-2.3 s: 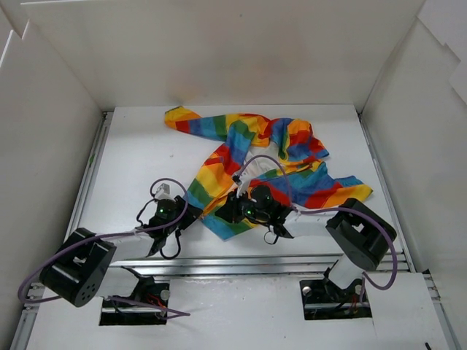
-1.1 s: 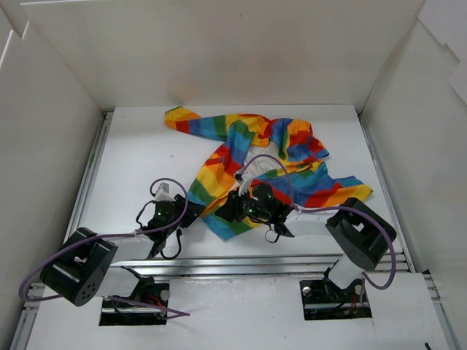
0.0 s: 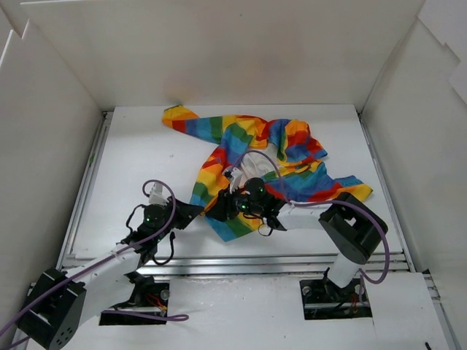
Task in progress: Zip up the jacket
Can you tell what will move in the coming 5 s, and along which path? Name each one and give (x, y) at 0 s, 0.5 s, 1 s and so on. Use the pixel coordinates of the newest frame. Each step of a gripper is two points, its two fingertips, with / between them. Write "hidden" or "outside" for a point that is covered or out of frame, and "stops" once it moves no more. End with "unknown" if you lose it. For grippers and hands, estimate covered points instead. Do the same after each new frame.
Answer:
rainbow-striped jacket: (261, 170) (261, 170) (260, 171) (260, 171) (260, 171) (259, 172) (246, 178) (233, 188) (229, 192) (232, 183) (234, 177)
robot's left gripper: (202, 207)/(202, 207) (202, 208)/(202, 208) (201, 208)/(201, 208) (200, 208)/(200, 208) (199, 208)/(199, 208) (200, 211)/(200, 211) (187, 204)/(187, 204) (178, 209)/(178, 209) (156, 215)/(165, 209) (176, 217)/(176, 217) (184, 211)/(194, 209)
robot's right gripper: (206, 214)/(211, 211) (203, 215)/(207, 212) (204, 213)/(204, 213) (202, 214)/(203, 214) (202, 214)/(202, 214) (217, 202)/(217, 202) (259, 179)/(259, 179) (260, 160)/(260, 160) (235, 196)/(253, 195) (263, 152)/(272, 155) (246, 192)/(249, 192)

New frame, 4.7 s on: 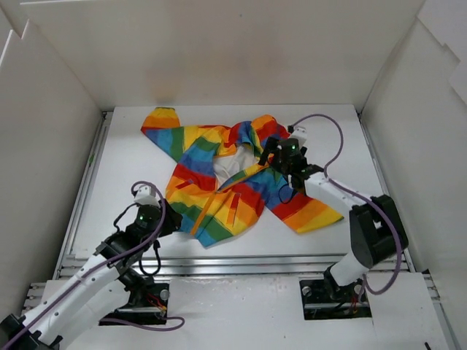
rainbow-striped jacket: (234, 177) (233, 177) (238, 183) (241, 186) (241, 188) stops
robot's left gripper: (175, 219)/(181, 217) (197, 204)/(210, 202) (204, 212)/(216, 211) (210, 208)/(214, 208) (208, 211)/(208, 211) stops
robot's right gripper: (261, 157)/(281, 163) (248, 207)/(255, 207) (245, 224)/(250, 224) (246, 234)/(253, 233) (232, 209)/(232, 209) (217, 200)/(224, 198) (213, 199)/(219, 197) (214, 199)/(217, 198) (214, 198)/(217, 197) (214, 201)/(217, 199) (213, 200)/(214, 200)

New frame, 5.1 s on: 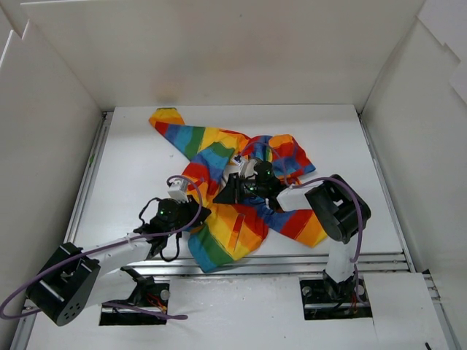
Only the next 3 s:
rainbow-striped jacket: (238, 189) (237, 189) (237, 189) (239, 192) (240, 197) (231, 199) (224, 201)
robot's left gripper: (210, 210)/(210, 210) (209, 209)/(209, 209) (209, 210)/(209, 210) (205, 199)/(205, 199) (187, 201)/(187, 201) (168, 183)/(182, 179) (160, 149)/(183, 141)
robot's right gripper: (213, 201)/(214, 200) (212, 203)/(213, 203) (213, 203)/(213, 203) (227, 182)/(227, 182) (281, 153)/(281, 153) (313, 122)/(313, 122) (291, 125)/(314, 132)

